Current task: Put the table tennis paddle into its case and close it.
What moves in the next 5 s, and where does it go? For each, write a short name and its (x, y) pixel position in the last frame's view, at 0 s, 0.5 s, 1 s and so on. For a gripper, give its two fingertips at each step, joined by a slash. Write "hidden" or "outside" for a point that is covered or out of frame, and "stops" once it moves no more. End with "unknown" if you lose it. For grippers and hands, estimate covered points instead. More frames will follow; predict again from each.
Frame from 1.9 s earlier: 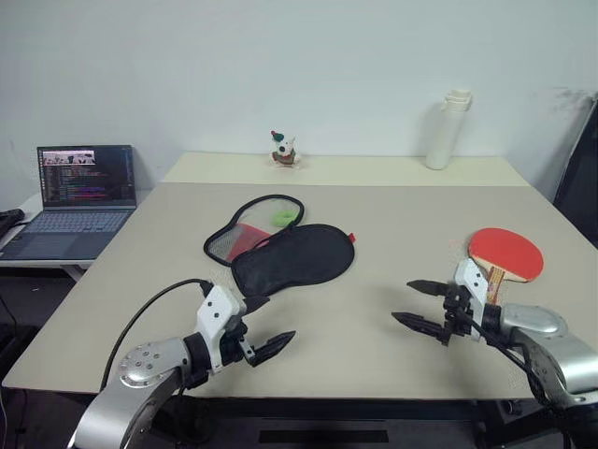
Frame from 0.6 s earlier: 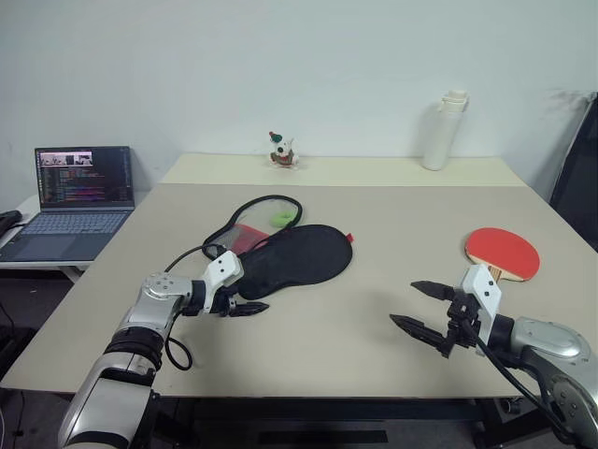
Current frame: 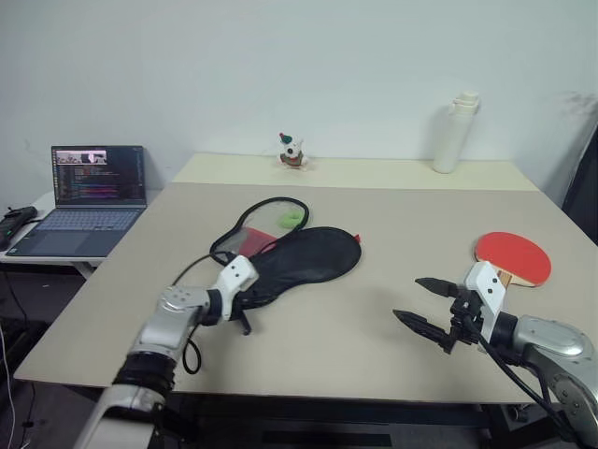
red table tennis paddle: (510, 263) (510, 263) (501, 258) (504, 259) (494, 256) stops
black and red paddle case: (283, 250) (332, 248) (329, 248) (331, 248) (323, 247) (326, 245) (336, 257) (363, 268) (370, 260) (368, 261) (365, 261)
green ring zipper pull: (291, 220) (302, 224) (297, 224) (298, 224) (291, 224) (291, 225) (299, 227) (320, 237) stops
left gripper: (275, 297)/(266, 285) (355, 295)/(346, 283) (357, 313)/(342, 293) (283, 278)/(270, 263) (282, 278)/(269, 263) (285, 281)/(272, 266) (292, 295)/(280, 276) (305, 311)/(295, 289) (305, 315)/(295, 292) (306, 316)/(298, 294) (314, 309)/(306, 286)
right gripper: (392, 311)/(415, 280) (403, 308)/(426, 278) (405, 295)/(432, 272) (360, 287)/(383, 279) (333, 287)/(343, 282) (331, 282)/(336, 280) (364, 292)/(367, 288) (407, 300)/(410, 296) (418, 285)/(420, 282) (439, 250)/(470, 218) (474, 266)/(495, 243)

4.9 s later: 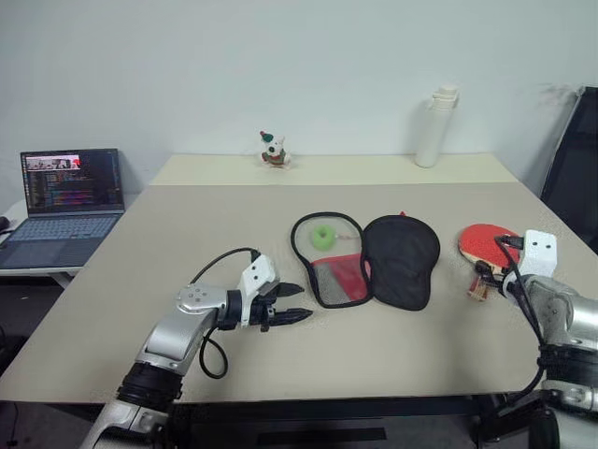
red table tennis paddle: (494, 256) (491, 254) (488, 250) (474, 234) (439, 223) (397, 240) (397, 243) (398, 245) (399, 246) stops
black and red paddle case: (365, 261) (365, 261) (365, 261) (363, 260) (361, 258) (361, 258) (361, 258) (361, 258) (363, 258) (371, 255) (389, 253)
left gripper: (313, 311)/(305, 289) (319, 301)/(313, 276) (321, 297)/(316, 270) (317, 301)/(312, 275) (315, 304)/(311, 278) (317, 306)/(311, 280) (317, 307)/(311, 281) (311, 297)/(305, 277) (299, 278)/(295, 269) (310, 254)/(307, 251) (362, 224)/(358, 221)
right gripper: (476, 265)/(496, 240) (469, 269)/(489, 256) (467, 269)/(483, 264) (461, 258)/(472, 255) (434, 257)/(444, 253) (400, 274)/(409, 270) (398, 276)/(408, 272) (392, 274)/(408, 267) (384, 269)/(408, 257) (395, 266)/(426, 252) (431, 267)/(467, 255)

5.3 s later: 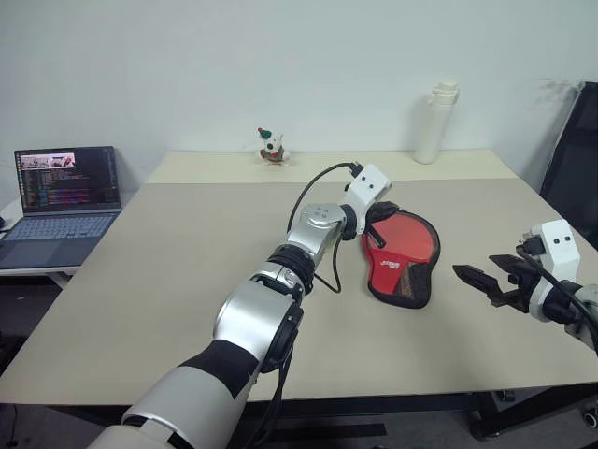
red table tennis paddle: (400, 247) (400, 247) (400, 247) (378, 252) (352, 258) (329, 273) (341, 307) stops
black and red paddle case: (400, 256) (399, 256) (399, 256) (377, 261) (352, 268) (330, 284) (342, 322) stops
green ring zipper pull: hidden (320, 236) (320, 236) (311, 236) (299, 237) (284, 244) (289, 261) stops
left gripper: (399, 208)/(395, 205) (362, 227)/(359, 224) (322, 252)/(320, 249) (313, 270)/(310, 267) (301, 293)/(298, 290) (294, 319)/(291, 315) (294, 337)/(292, 333) (294, 333)/(291, 329) (282, 310)/(279, 306) (282, 273)/(267, 256) (297, 274)/(280, 258)
right gripper: (452, 267)/(489, 257) (432, 267)/(455, 262) (411, 268)/(419, 268) (386, 273)/(391, 275) (357, 280)/(361, 283) (338, 295)/(342, 298) (357, 330)/(361, 334) (363, 331)/(369, 335) (373, 328)/(385, 329) (352, 292)/(376, 276) (339, 298)/(363, 277)

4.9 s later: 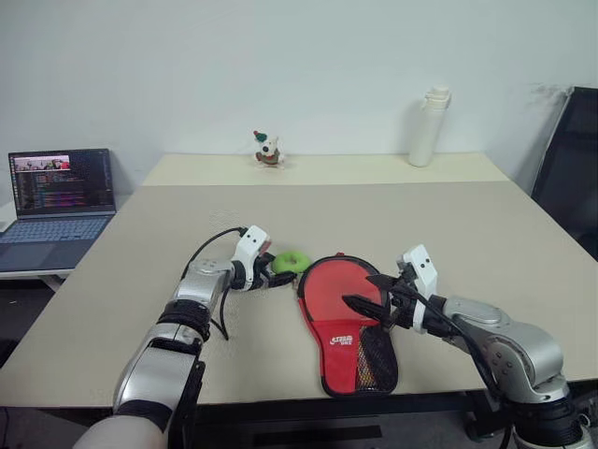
green ring zipper pull: (291, 263) (287, 261) (286, 261) (285, 249) hidden hidden (394, 246) (383, 250) (372, 254) (369, 254) (367, 254)
left gripper: (297, 275)/(278, 257) (294, 269)/(287, 262) (293, 268)/(288, 263) (291, 256)/(286, 252) (309, 234)/(305, 230) (362, 239)/(360, 235) (394, 250)/(392, 245) (360, 253)/(364, 238) (325, 256)/(336, 231) (334, 274)/(338, 248) (365, 308)/(356, 280)
right gripper: (342, 298)/(365, 278) (329, 297)/(353, 274) (313, 310)/(338, 286) (317, 313)/(343, 289) (317, 324)/(345, 298) (320, 335)/(350, 310) (320, 336)/(350, 311) (325, 339)/(353, 313) (329, 343)/(355, 316) (345, 310)/(370, 287) (367, 257)/(393, 240)

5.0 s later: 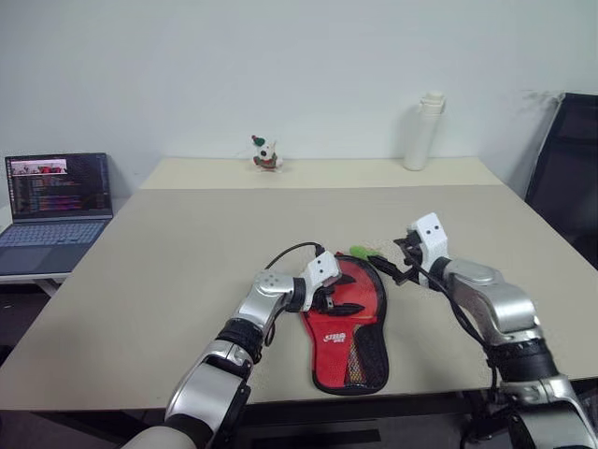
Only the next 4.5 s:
green ring zipper pull: (367, 254) (367, 254) (372, 244) (383, 247) (402, 289) (406, 375) (406, 444) (380, 424) (376, 420) (372, 415)
left gripper: (365, 308)/(356, 280) (367, 308)/(357, 280) (365, 306)/(355, 278) (367, 306)/(357, 279) (370, 312)/(360, 284) (372, 314)/(363, 287) (375, 316)/(365, 289) (376, 316)/(366, 289) (338, 316)/(326, 289) (301, 315)/(286, 288)
right gripper: (367, 257)/(393, 240) (361, 263)/(373, 242) (366, 251)/(372, 243) (380, 253)/(385, 246) (404, 292)/(409, 289) (409, 379)/(414, 376) (411, 447)/(420, 446) (402, 446)/(406, 402) (405, 366)/(412, 334) (408, 285)/(418, 267)

